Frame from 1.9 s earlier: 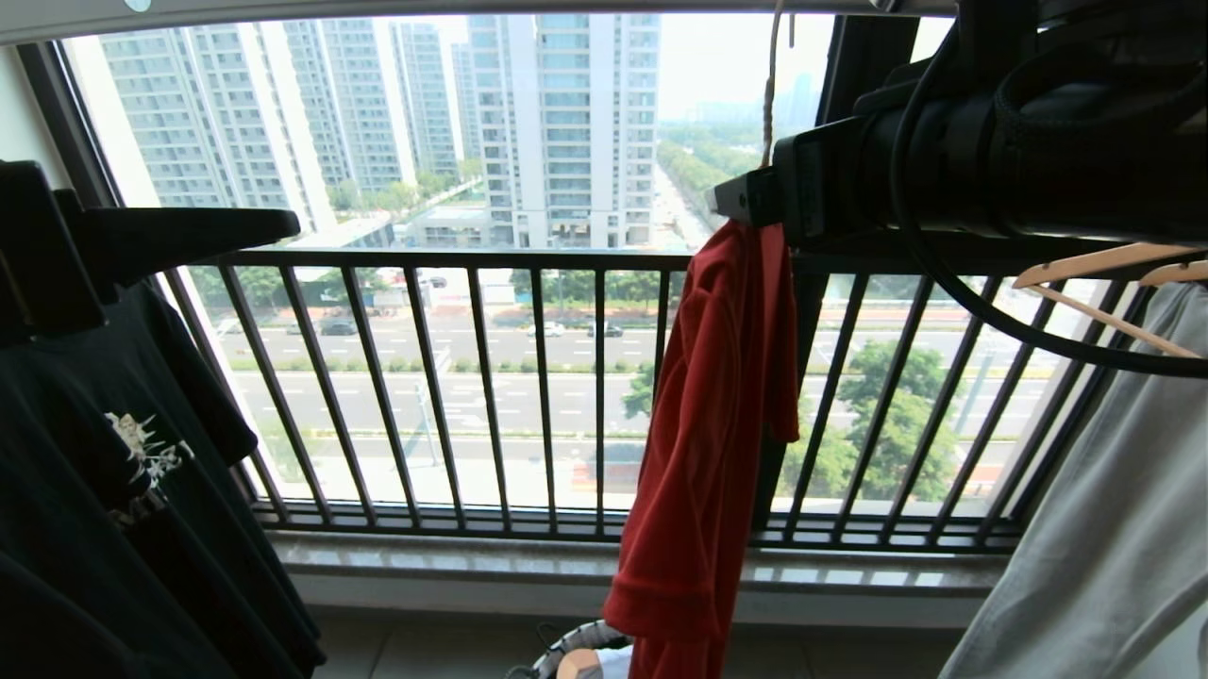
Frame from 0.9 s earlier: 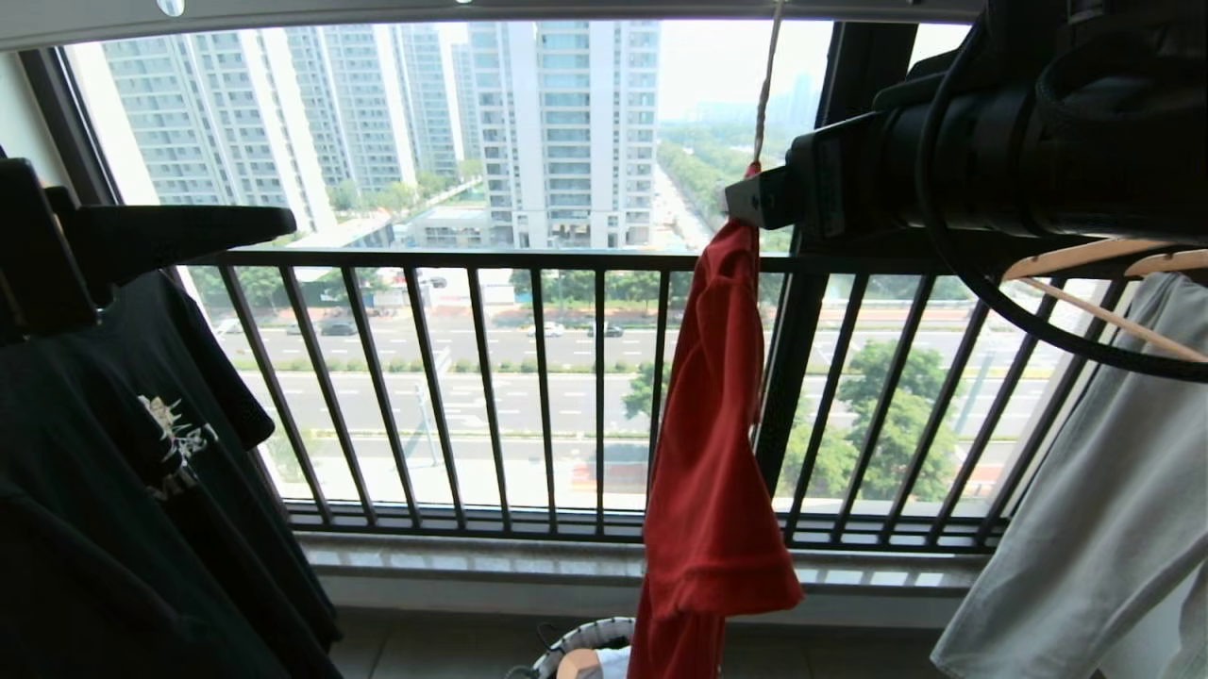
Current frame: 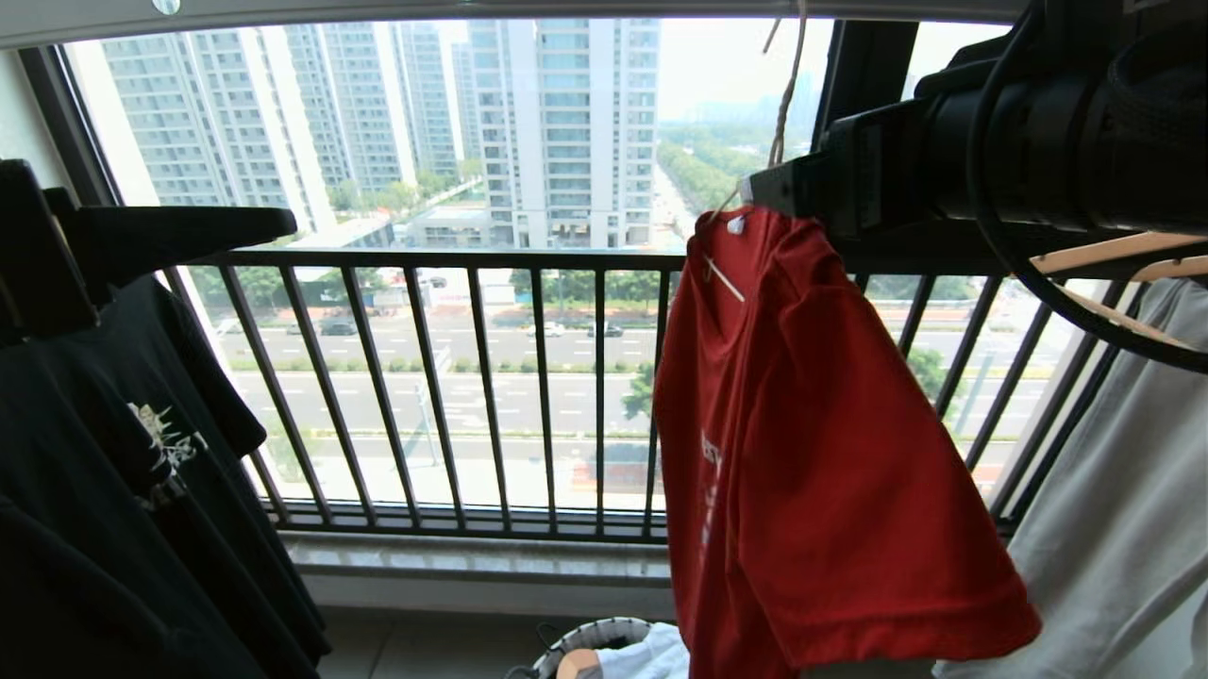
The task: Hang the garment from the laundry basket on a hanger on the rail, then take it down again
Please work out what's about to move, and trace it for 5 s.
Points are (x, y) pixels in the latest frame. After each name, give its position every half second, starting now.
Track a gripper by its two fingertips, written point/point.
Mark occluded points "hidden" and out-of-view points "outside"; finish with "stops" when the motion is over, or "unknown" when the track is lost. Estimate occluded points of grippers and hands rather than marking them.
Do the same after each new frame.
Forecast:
red T-shirt: (815, 456) (845, 448) (830, 434) (852, 429) (863, 426) (858, 426) (855, 426) (858, 431) (850, 432) (853, 427) (842, 411)
robot's left gripper: (288, 216)/(290, 216) (290, 214)/(292, 213) (282, 206)/(284, 205) (397, 277)/(399, 277) (525, 274)/(535, 273) (572, 241)/(622, 238) (579, 237)/(644, 241) (591, 231)/(644, 237) (621, 236)/(623, 237) (662, 203)/(665, 203) (710, 169)/(714, 169)
robot's right gripper: (746, 194)/(879, 154) (732, 150)/(857, 122) (735, 142)/(803, 127) (764, 131)/(770, 129) (761, 122)/(768, 121) (757, 120)/(764, 119) (756, 122)/(762, 121) (756, 129)/(762, 128) (756, 129)/(762, 127) (756, 131)/(762, 129) (750, 137)/(756, 135)

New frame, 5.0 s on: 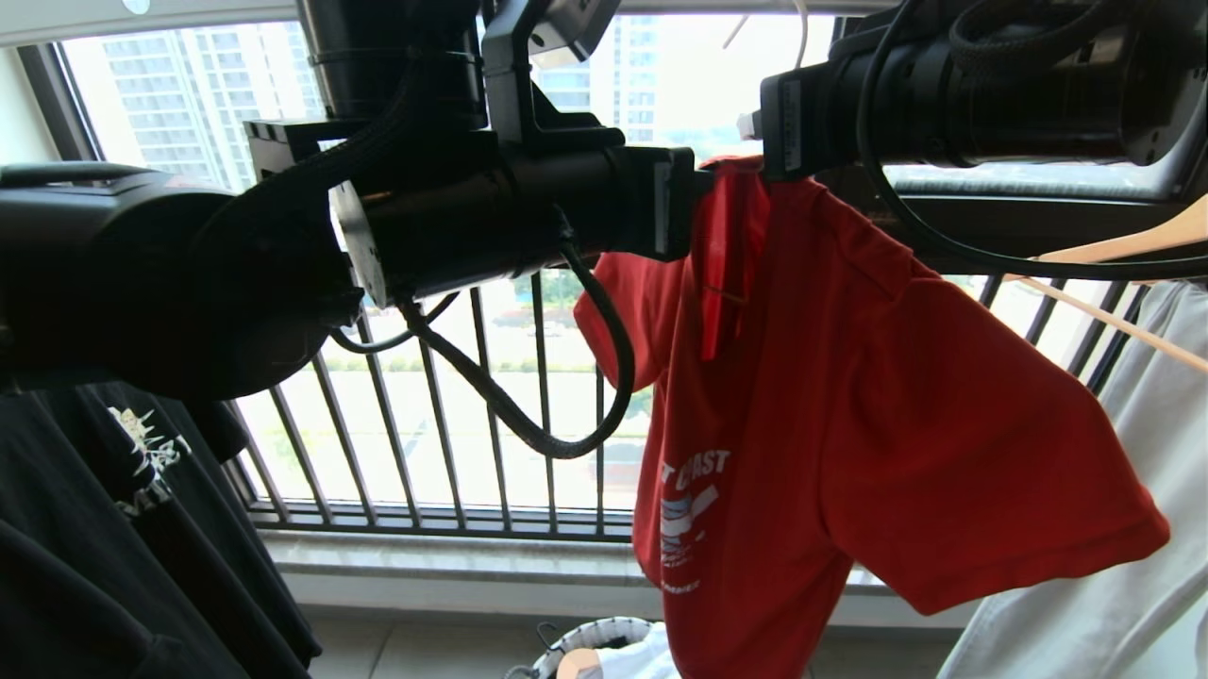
red T-shirt: (842, 411) (838, 406) (845, 416) (854, 419) (859, 420) (862, 422) stops
robot's left gripper: (710, 169)/(714, 169) (713, 128)/(717, 128) (723, 141)/(727, 142) (727, 149)/(732, 150) (679, 155)/(755, 165) (626, 153)/(697, 144) (706, 173)/(710, 172) (707, 231)/(767, 227) (705, 242)/(798, 236) (732, 242)/(835, 240) (776, 256)/(870, 261)
robot's right gripper: (750, 137)/(756, 135) (749, 139)/(755, 137) (753, 134)/(759, 133) (755, 131)/(761, 129) (760, 125)/(766, 123) (765, 118)/(772, 116) (768, 116)/(775, 115) (766, 118)/(773, 117) (763, 126)/(769, 124) stops

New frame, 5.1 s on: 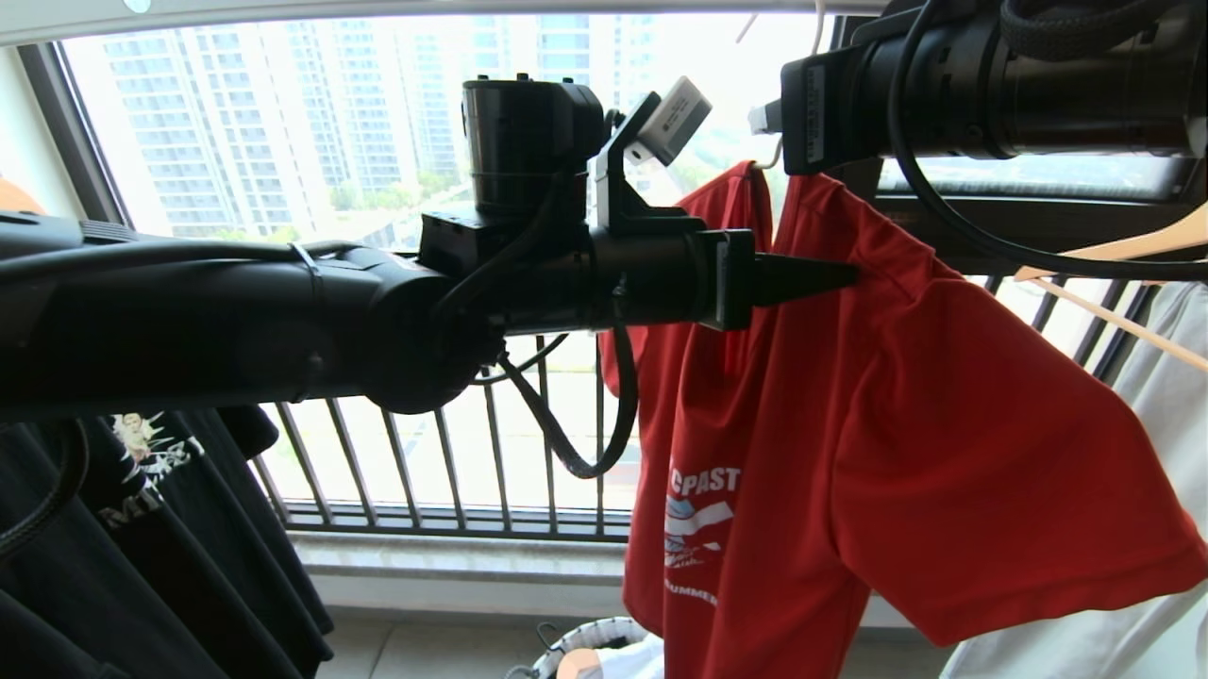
red T-shirt: (864, 428) (867, 431) (883, 440) (892, 443) (897, 443) (901, 442) (905, 442) (910, 441) (915, 441) (906, 441) (844, 438)
white wire hanger: (795, 208) (795, 208) (796, 209) (798, 209) (807, 208) (820, 205) (833, 202) (838, 200) (842, 202) (837, 202) (793, 208)
robot's left gripper: (782, 259)/(863, 263) (819, 265)/(822, 265) (872, 277)/(876, 277) (866, 241)/(871, 241) (815, 230)/(870, 232) (689, 196)/(788, 201) (678, 187)/(739, 188) (723, 203)/(727, 203) (700, 211)/(703, 211) (698, 294)/(701, 294) (648, 293)/(652, 294)
robot's right gripper: (759, 127)/(766, 125) (759, 127)/(765, 126) (760, 124)/(766, 122) (760, 124)/(766, 122) (763, 122)/(769, 120) (771, 117)/(777, 116) (782, 109)/(788, 107) (787, 105)/(793, 104) (790, 106)/(796, 104) (789, 108)/(796, 107) (766, 124)/(817, 114)

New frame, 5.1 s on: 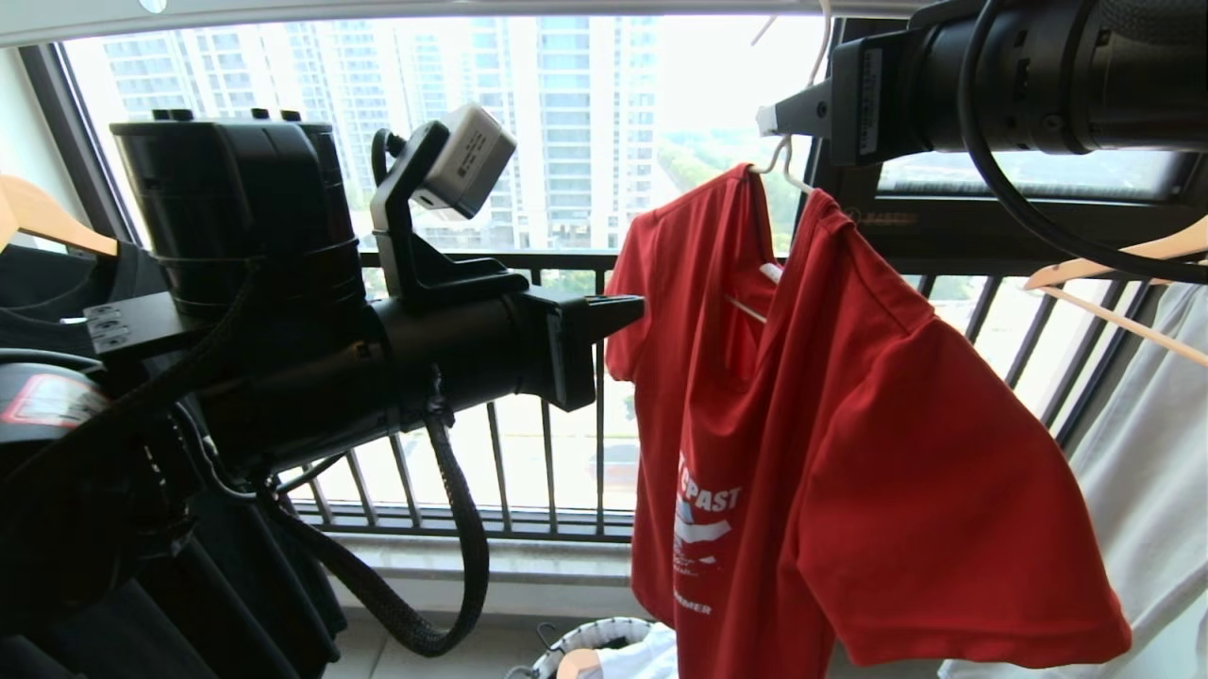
red T-shirt: (836, 438) (808, 425) (812, 425) (819, 426) (802, 424) (854, 437) (847, 434) (836, 430) (825, 426) (812, 424) (793, 421)
robot's left gripper: (639, 296)/(643, 296) (569, 350)/(573, 352) (447, 373)/(450, 374) (220, 361)/(222, 361) outside outside outside outside stops
robot's right gripper: (766, 128)/(826, 115) (874, 192)/(973, 160) outside outside outside outside outside outside stops

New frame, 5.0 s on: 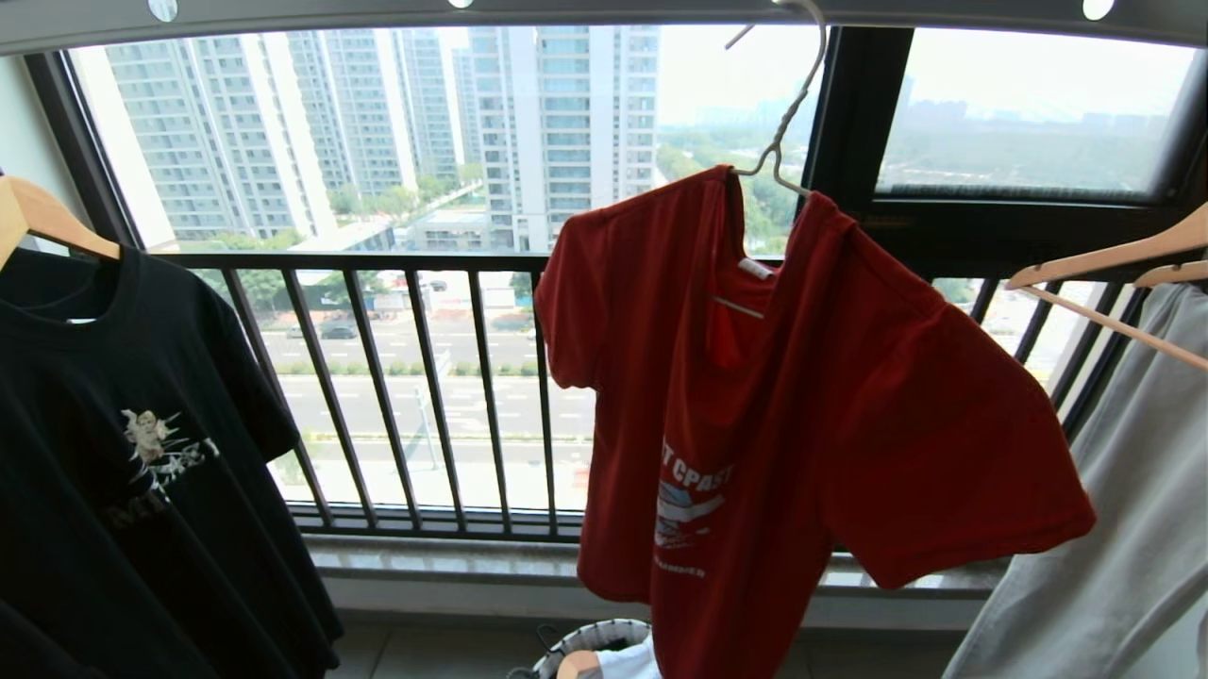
robot's right gripper: outside outside outside outside outside outside outside outside outside outside (1020, 101)/(1022, 102)

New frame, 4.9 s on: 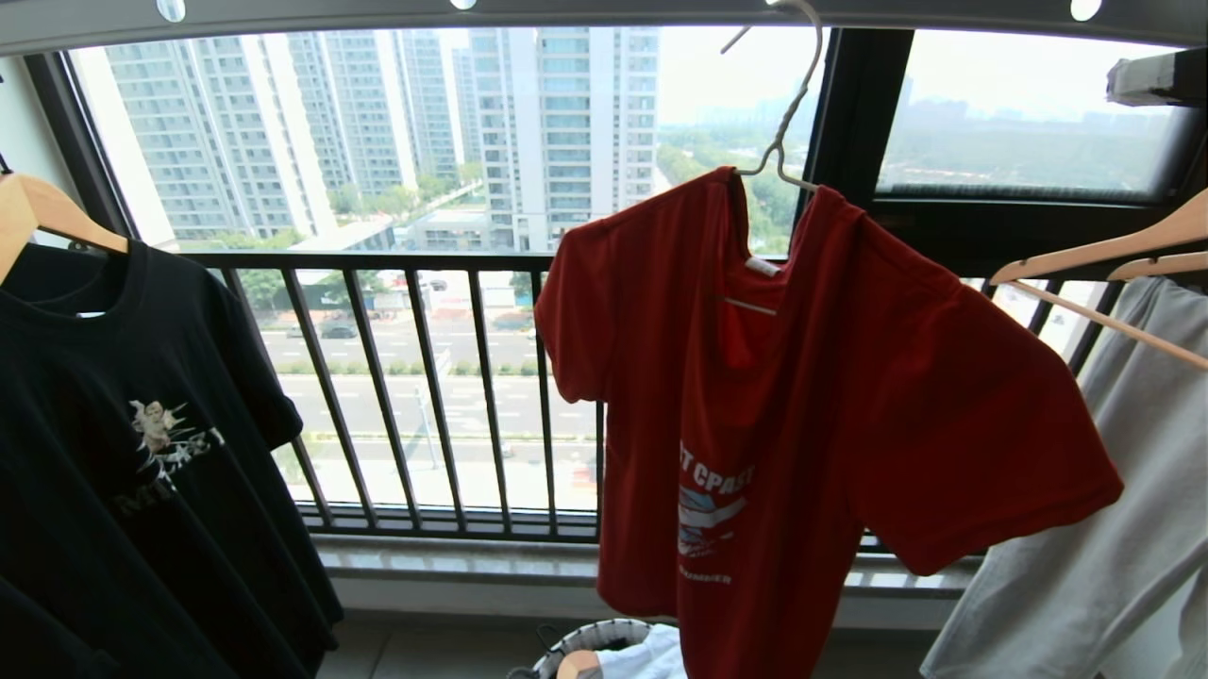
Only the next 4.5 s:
red T-shirt: (810, 419) (810, 423) (799, 425) (814, 426) (819, 422) (845, 421) (870, 419) (884, 399) (940, 419) (966, 462)
white wire hanger: (772, 208) (774, 208) (769, 209) (777, 209) (778, 206) (802, 194) (825, 183) (855, 143) (969, 154) (1065, 207)
robot's right gripper: (1103, 97)/(1104, 98) (854, 134)/(901, 138) (743, 142)/(820, 145) (707, 151)/(786, 152) (738, 152)/(744, 152) (742, 147)/(748, 147) (763, 117)/(770, 118) (796, 64)/(802, 65) (893, 46)/(898, 48) (980, 109)/(985, 111)

